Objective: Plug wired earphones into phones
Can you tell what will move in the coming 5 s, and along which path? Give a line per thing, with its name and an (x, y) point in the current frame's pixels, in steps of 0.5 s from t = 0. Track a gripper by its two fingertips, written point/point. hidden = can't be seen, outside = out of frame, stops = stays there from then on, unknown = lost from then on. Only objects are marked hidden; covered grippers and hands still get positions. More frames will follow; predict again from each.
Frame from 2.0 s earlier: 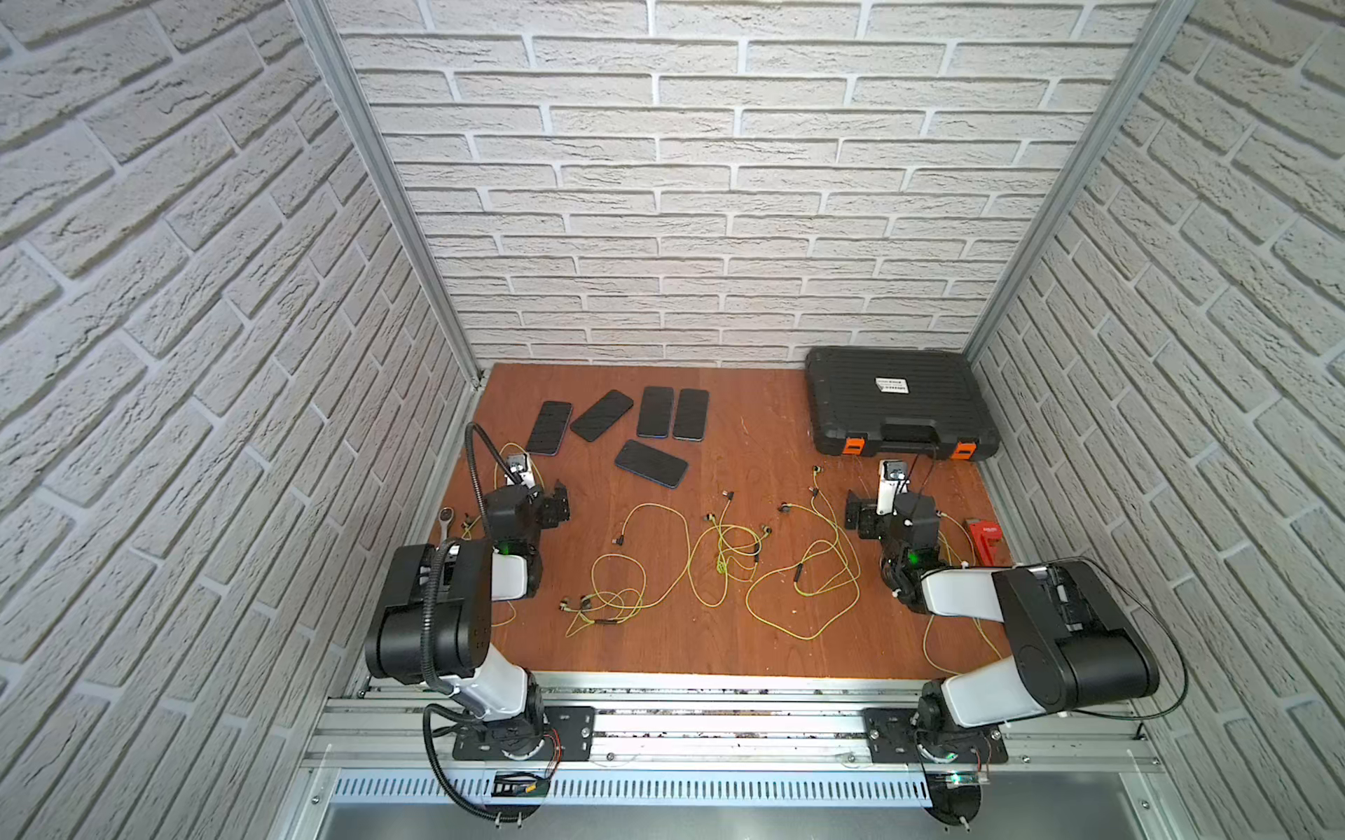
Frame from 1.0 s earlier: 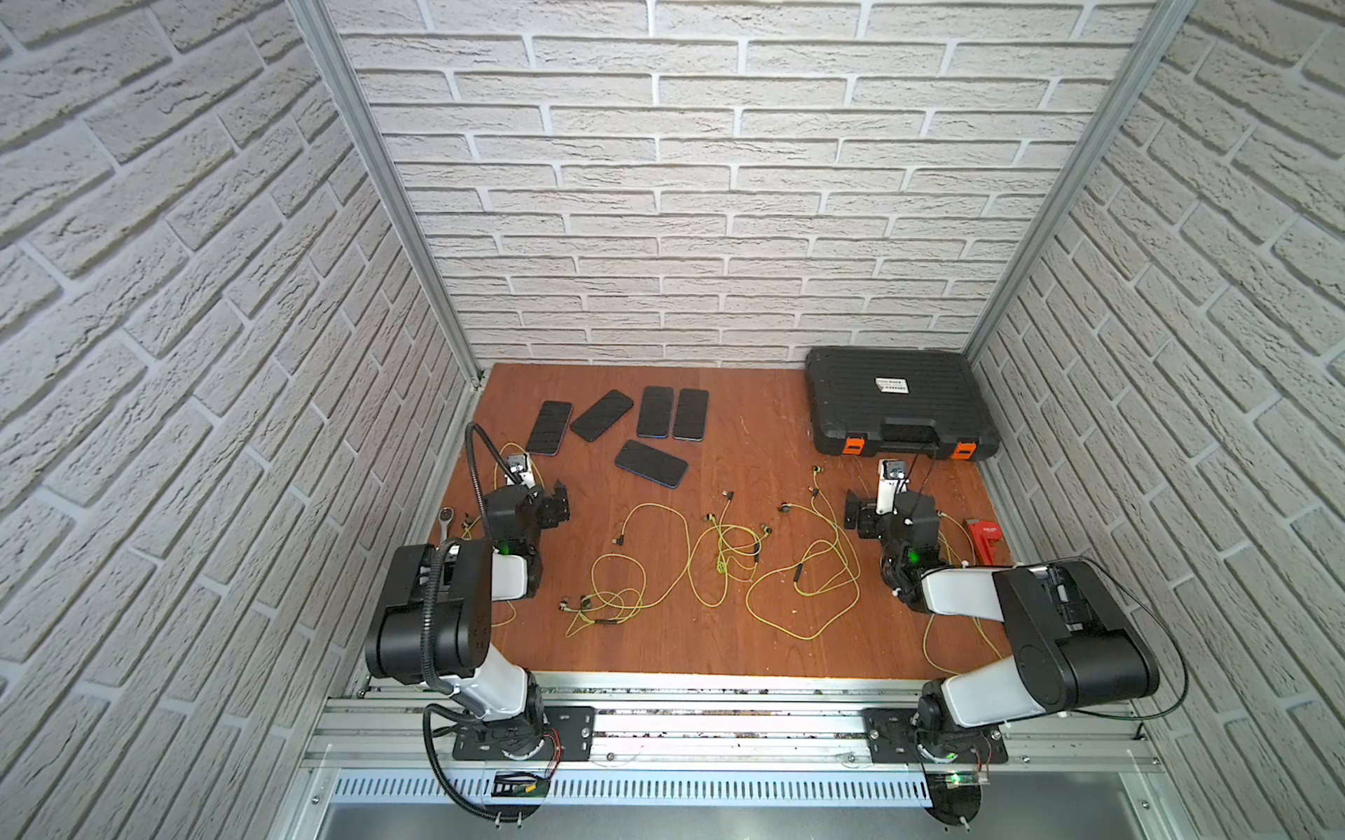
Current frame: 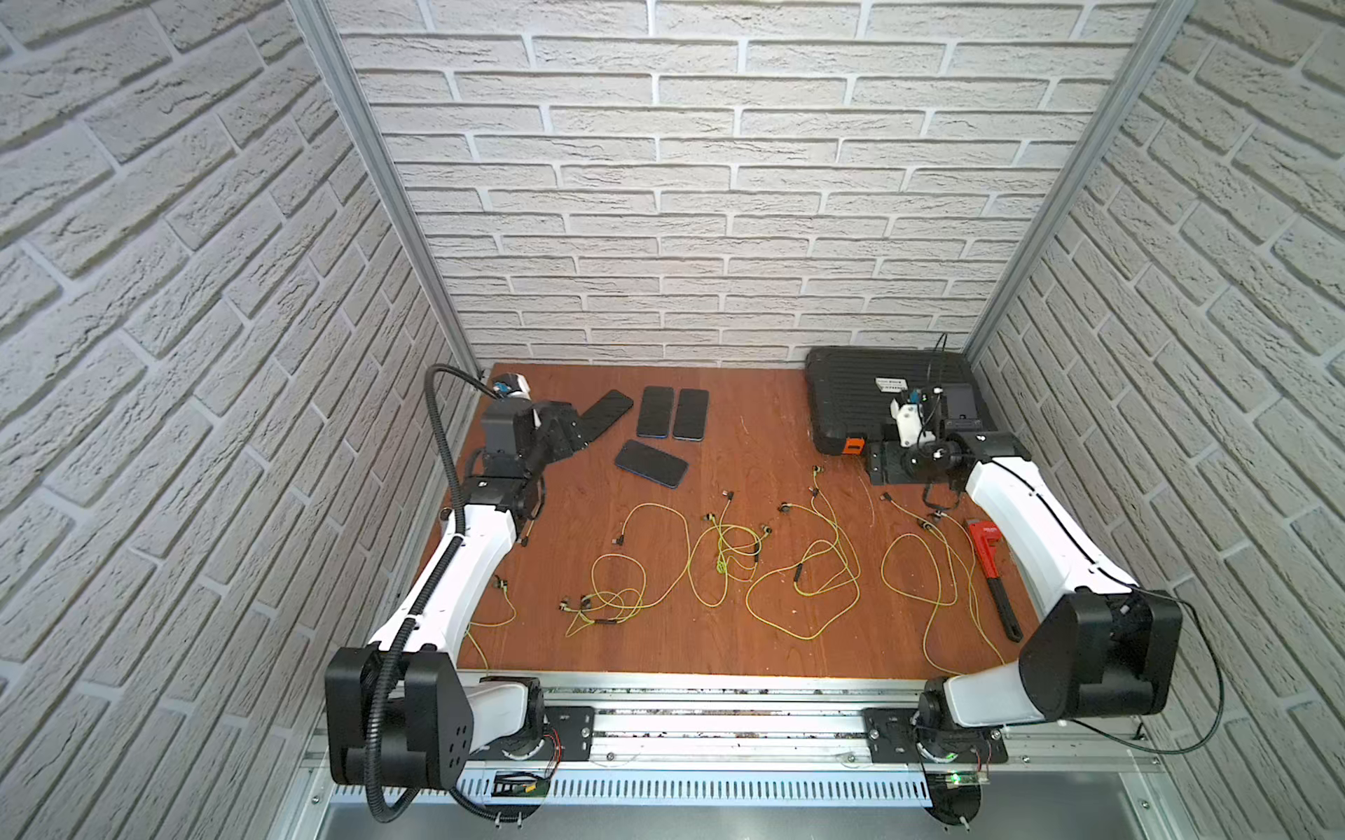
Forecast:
yellow wired earphones: (939, 582) (939, 582) (939, 582) (939, 582) (933, 583) (923, 584) (912, 586) (907, 586) stops
robot's left gripper: (525, 431)/(574, 414) (579, 460)/(613, 445) (590, 459)/(618, 442) (594, 455)/(619, 439) (608, 448)/(629, 429) (759, 450)/(771, 441) (798, 466)/(805, 461) (801, 475)/(811, 470) (806, 477)/(807, 477) (808, 473)/(809, 472) (812, 453)/(812, 453)
robot's right gripper: (870, 465)/(916, 464) (903, 511)/(920, 510) (896, 511)/(916, 508) (893, 507)/(905, 505) (897, 508)/(898, 508) (861, 500)/(862, 500) (825, 500)/(827, 501) (812, 496)/(813, 496) (811, 491)/(812, 491) (825, 471)/(833, 477) (824, 464)/(826, 468)

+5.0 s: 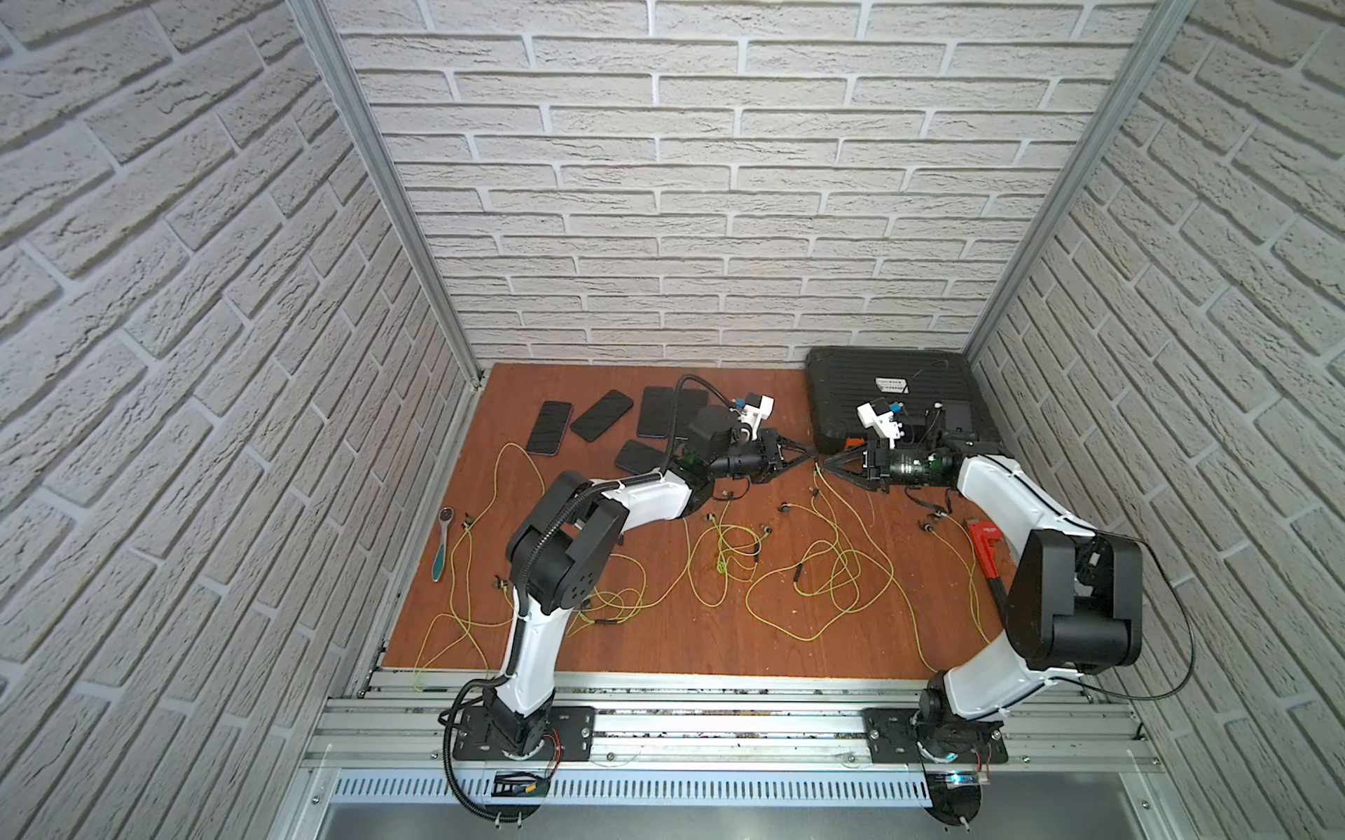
robot's left gripper: (812, 453)/(812, 453) (817, 460)/(818, 459) (817, 460)/(817, 459) (818, 458)/(819, 458) (818, 457)/(818, 456) (794, 458)/(804, 448) (711, 440)/(739, 423) (647, 450)/(675, 423) (643, 473)/(672, 442) (644, 483)/(671, 451) (644, 488)/(666, 462)
robot's right gripper: (824, 464)/(826, 468) (823, 458)/(824, 461) (825, 462)/(826, 465) (822, 460)/(823, 462) (819, 460)/(820, 461) (822, 461)/(822, 462) (843, 459)/(844, 460) (853, 497)/(855, 497) (849, 505)/(851, 505) stops

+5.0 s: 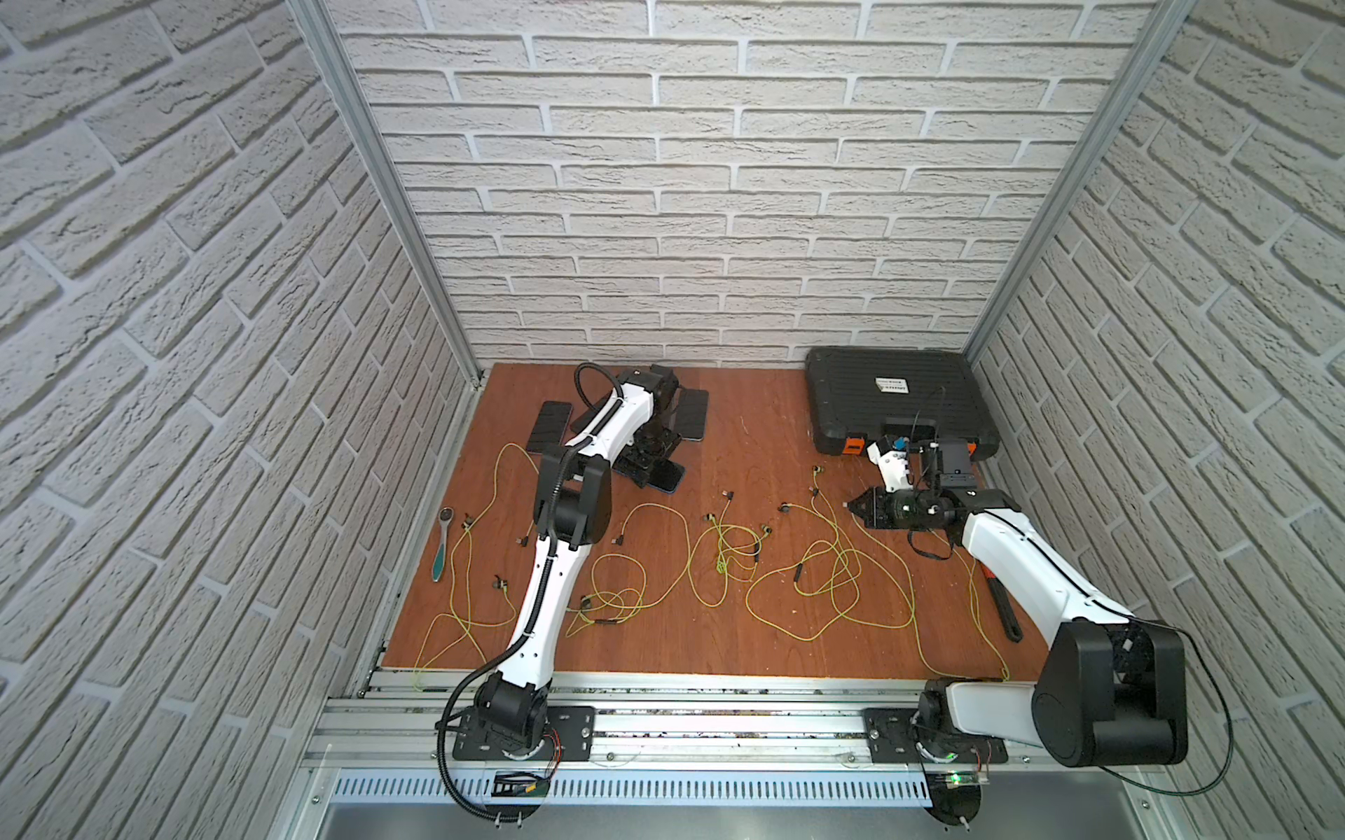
black smartphone: (649, 468) (643, 479) (640, 478) (645, 471) (694, 453) (712, 450) (722, 451) stops
yellow wired earphones: (910, 592) (910, 592) (910, 592) (909, 591) (901, 587) (895, 582) stops
robot's left gripper: (644, 488)/(666, 462) (641, 500)/(662, 476) (634, 499)/(658, 477) (634, 483)/(657, 456) (693, 469)/(711, 436) (731, 472)/(740, 434) stops
robot's right gripper: (850, 507)/(853, 507) (851, 507)/(854, 507) (851, 506)/(853, 506) (851, 506)/(853, 506) (813, 493)/(815, 492) (790, 460)/(792, 460) (775, 460)/(777, 459) stops

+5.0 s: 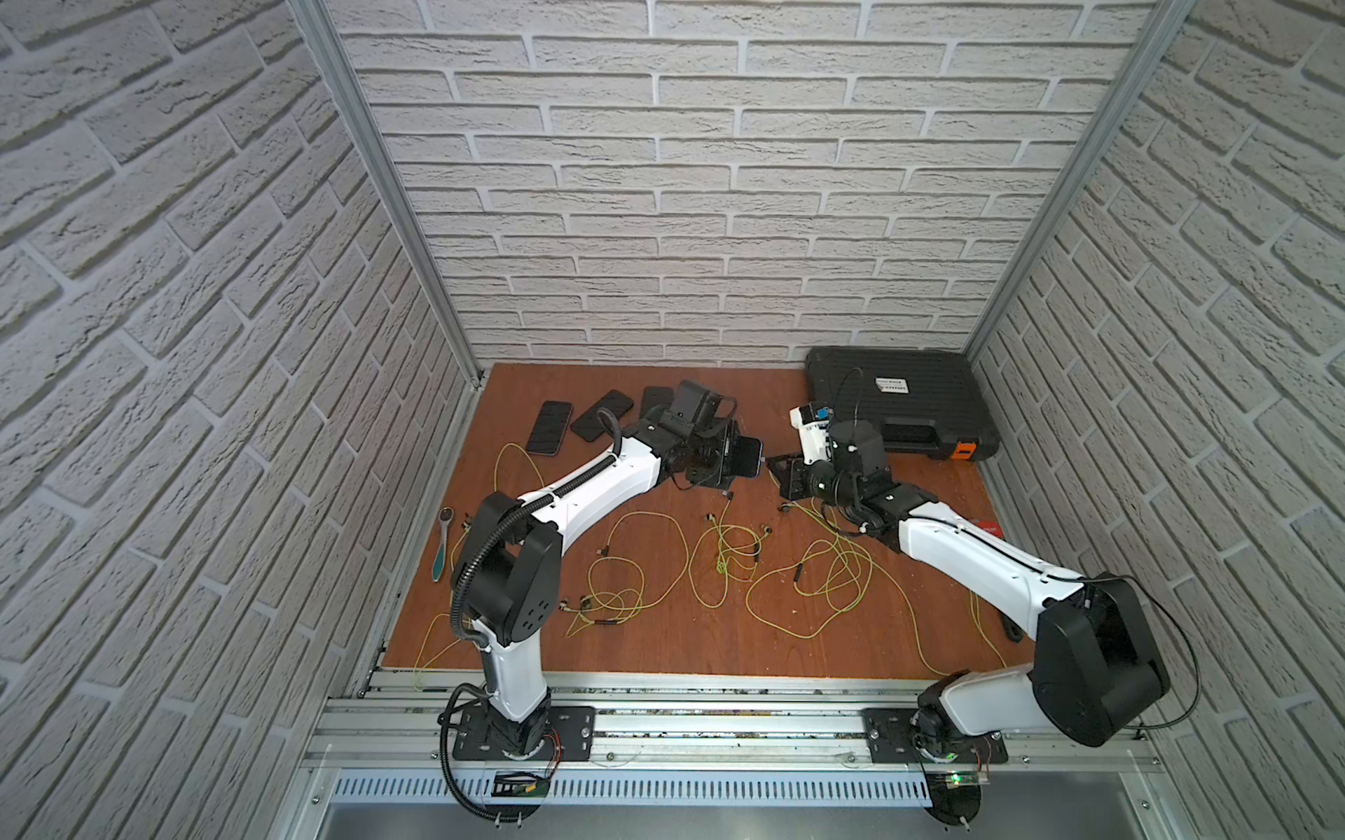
black smartphone: (723, 454) (725, 451) (723, 451) (723, 451) (721, 451) (721, 449) (721, 449) (722, 452) (713, 465) (653, 478) (631, 494)
robot's left gripper: (735, 475)/(739, 436) (736, 471)/(740, 433) (734, 471)/(738, 432) (733, 470)/(737, 432) (732, 472)/(735, 433) (731, 470)/(734, 432) (729, 470)/(732, 432) (738, 469)/(741, 430) (722, 483)/(726, 444) (665, 493)/(668, 456) (633, 516)/(648, 484)
robot's right gripper: (767, 463)/(770, 463) (767, 458)/(770, 458) (766, 455)/(768, 455) (764, 457)/(767, 457) (762, 459)/(765, 459) (761, 457)/(763, 457) (758, 458)/(760, 458) (742, 468)/(743, 468) (751, 479)/(752, 478) (770, 503)/(775, 501) (786, 543)/(802, 522)

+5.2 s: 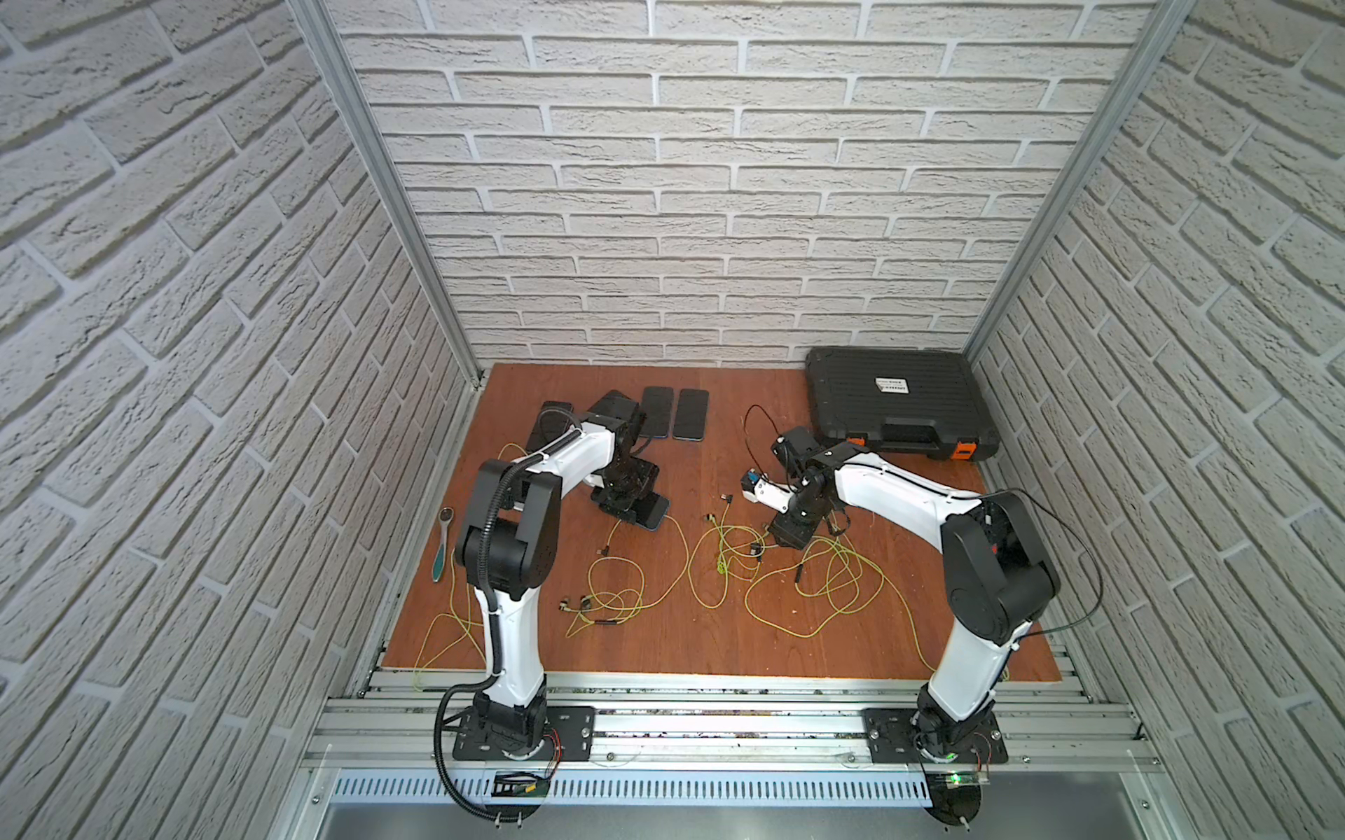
robot's left gripper: (633, 521)/(649, 491) (631, 524)/(652, 485) (627, 484)/(647, 446) (710, 445)/(725, 430) (751, 449)/(761, 439) (755, 451)/(766, 441) (759, 449)/(764, 444) (763, 448)/(765, 447) (769, 443)/(770, 442) (782, 436)/(783, 435) (787, 434)/(787, 433)
robot's right gripper: (780, 544)/(793, 522) (772, 551)/(781, 531) (784, 529)/(785, 528) (787, 502)/(788, 501) (777, 483)/(778, 483) (772, 476)/(773, 476) (770, 474)/(771, 474) (770, 472)/(771, 472) (791, 455)/(794, 459) (792, 440)/(793, 443) (791, 433)/(792, 436)

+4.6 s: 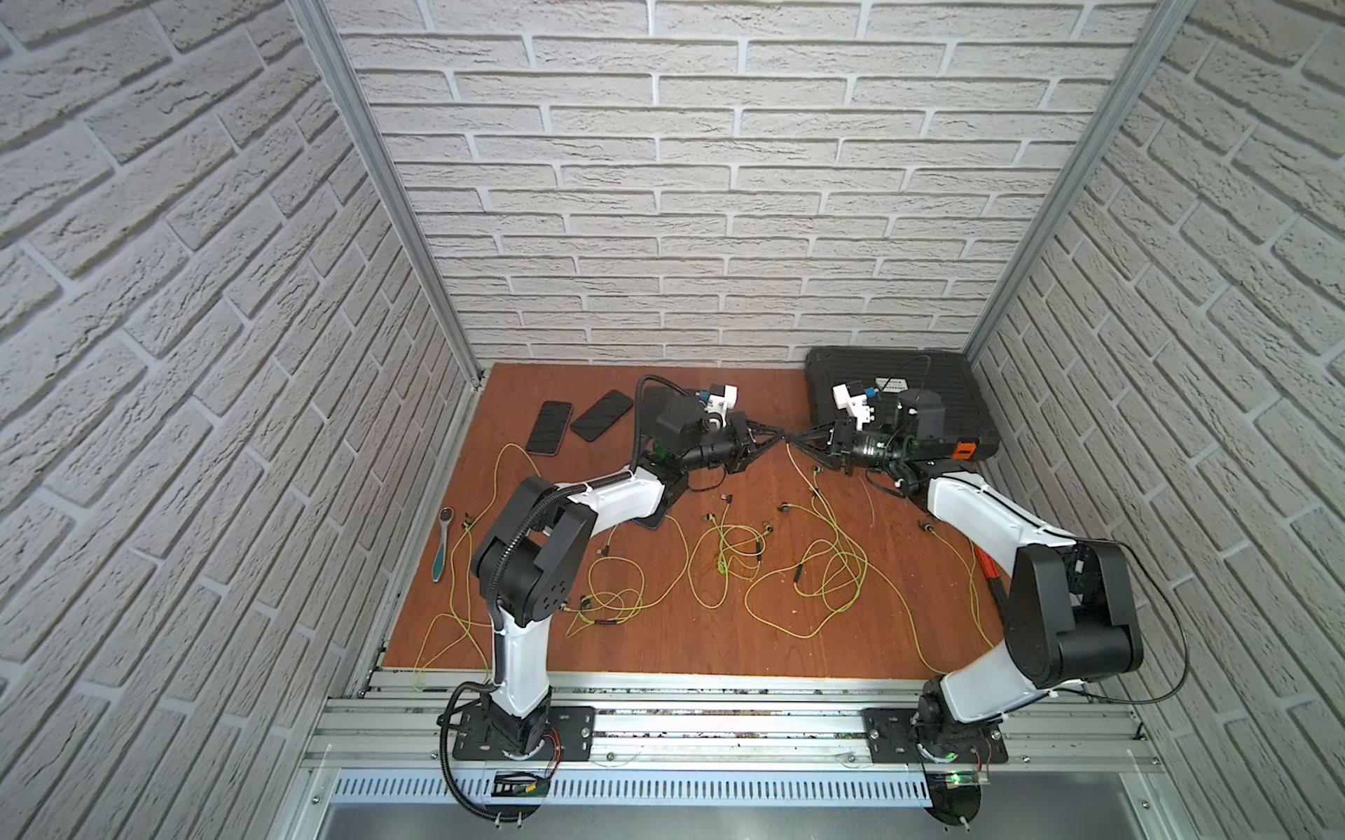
robot's left gripper: (784, 435)/(784, 434) (787, 433)/(787, 432) (787, 432)/(789, 429) (783, 434)/(784, 433) (783, 435)/(785, 433) (784, 437)/(785, 434) (785, 436)/(785, 436) (785, 436)/(785, 436) (785, 436)/(785, 436) (773, 446)/(783, 432) (638, 495)/(670, 456)
robot's right gripper: (792, 437)/(793, 441) (791, 433)/(791, 436) (791, 433)/(791, 434) (791, 440)/(791, 441) (791, 439)/(792, 440) (791, 439)/(792, 440) (791, 437)/(792, 441) (790, 437)/(791, 441) (789, 438)/(790, 441) (790, 443)/(790, 445) (819, 464)/(821, 465)

